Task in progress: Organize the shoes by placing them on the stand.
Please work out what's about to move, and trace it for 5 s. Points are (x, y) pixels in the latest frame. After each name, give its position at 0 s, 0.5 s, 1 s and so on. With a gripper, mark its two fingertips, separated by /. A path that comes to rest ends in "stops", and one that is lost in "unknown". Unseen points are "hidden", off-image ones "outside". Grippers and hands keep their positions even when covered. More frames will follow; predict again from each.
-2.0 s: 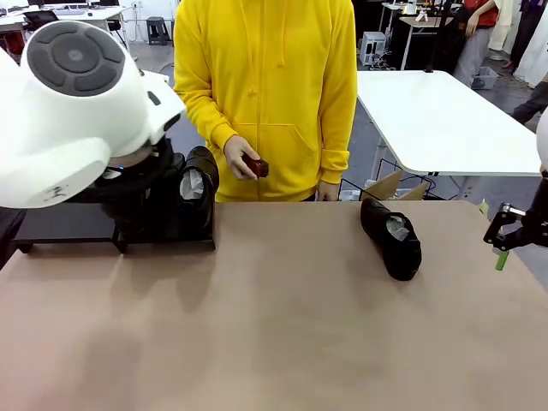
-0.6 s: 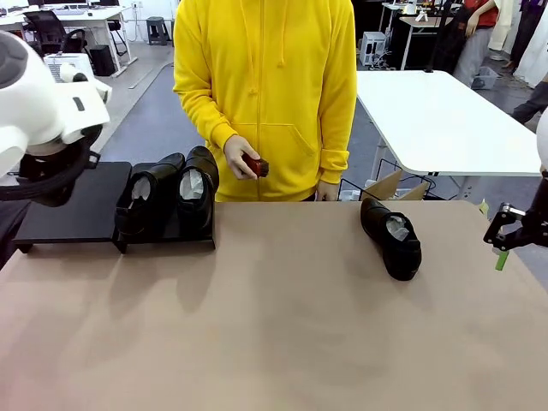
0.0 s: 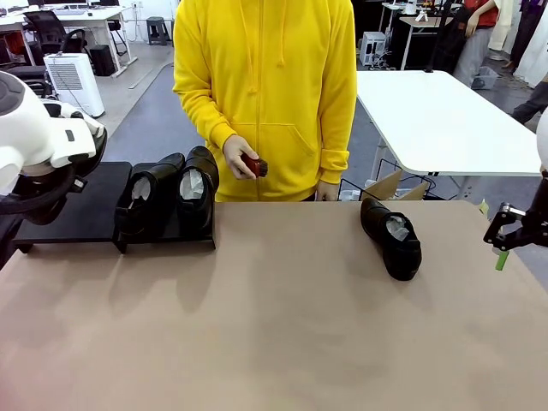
black leather shoe: (59, 171) (45, 182) (47, 187) stops
robot's left gripper: (64, 184)/(62, 183) (50, 190)/(48, 189) (57, 195)/(55, 195) (56, 194)/(51, 193) (57, 183)/(34, 179) (47, 169)/(22, 165) (51, 175)/(26, 171) (50, 172)/(26, 168) (31, 152)/(3, 151) (49, 193)/(23, 190) (54, 209)/(27, 208)

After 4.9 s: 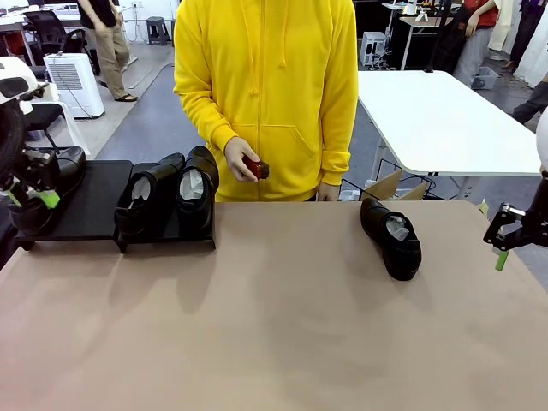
black leather shoe: (392, 238) (392, 238) (392, 238) (392, 238) (392, 238) (392, 238) (392, 238) (392, 238) (393, 238) (388, 242) (374, 253)
robot's left gripper: (53, 200)/(26, 198) (38, 248)/(7, 251) stops
robot's right gripper: outside/(501, 267) outside/(501, 268) (506, 277)/(446, 268) (451, 242)/(401, 240) (447, 237)/(398, 234) (415, 229)/(374, 230) (401, 228)/(363, 230) (393, 239)/(366, 240) (385, 243)/(377, 244) (386, 243)/(384, 243) (369, 246)/(367, 245)

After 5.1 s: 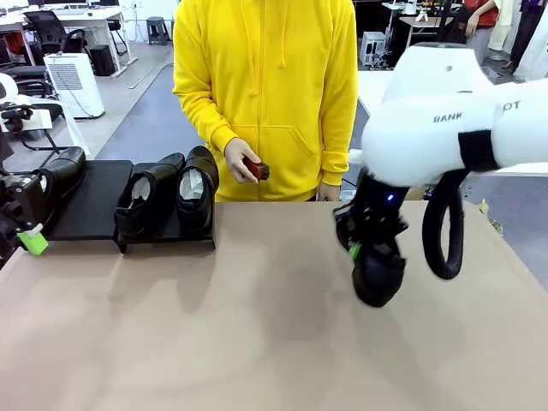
black leather shoe: (371, 255) (327, 304) (303, 318) (296, 323) (293, 329) (291, 333) stops
robot's left gripper: (39, 249)/(8, 251) (39, 249)/(8, 251) (38, 249)/(7, 251) (38, 249)/(7, 251) (38, 249)/(7, 251) (38, 249)/(7, 251) (38, 249)/(7, 251) (56, 271)/(25, 273) (153, 360)/(115, 373) (269, 333)/(230, 342) (297, 325)/(247, 330)
robot's right gripper: (356, 257)/(354, 257) (312, 316)/(309, 316) (285, 319)/(283, 319) (285, 322)/(263, 323) (302, 309)/(254, 308) (301, 314)/(250, 313) (300, 312)/(249, 311) (353, 290)/(302, 282) (448, 298)/(399, 268) (443, 301)/(394, 271) (443, 300)/(394, 271)

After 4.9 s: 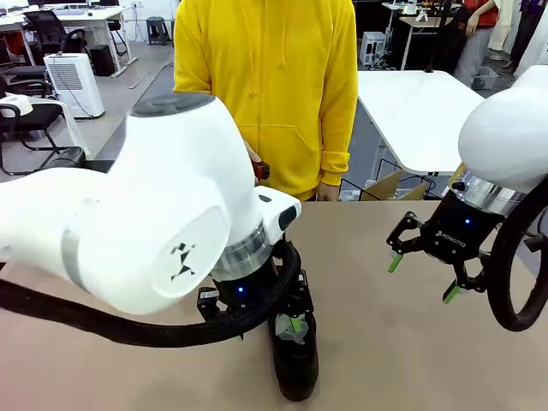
black leather shoe: (291, 333) (291, 333) (290, 333) (288, 334) (289, 335) (296, 330) (200, 220) (177, 210) (130, 169) (100, 156) (94, 163)
robot's left gripper: (298, 324)/(246, 330) (296, 328)/(248, 330) (290, 328)/(246, 333) (276, 341)/(252, 343) (273, 341)/(271, 342) (278, 335)/(276, 335) (170, 219)/(168, 219) (151, 210)/(149, 210) (104, 173)/(103, 173) (77, 160)/(75, 159) (73, 167)/(71, 167)

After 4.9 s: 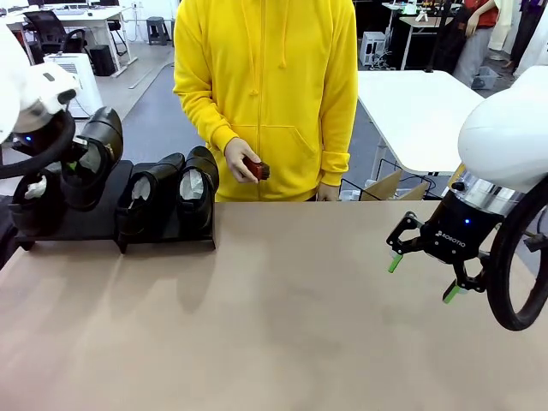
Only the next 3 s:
black leather shoe: (92, 158) (101, 177) (100, 182) (96, 189) stops
robot's left gripper: (71, 162)/(69, 162) (82, 181)/(80, 180) (82, 185)/(80, 185) (86, 180)/(71, 178) (88, 159)/(50, 156) (94, 159)/(46, 156) (94, 156)/(47, 153)

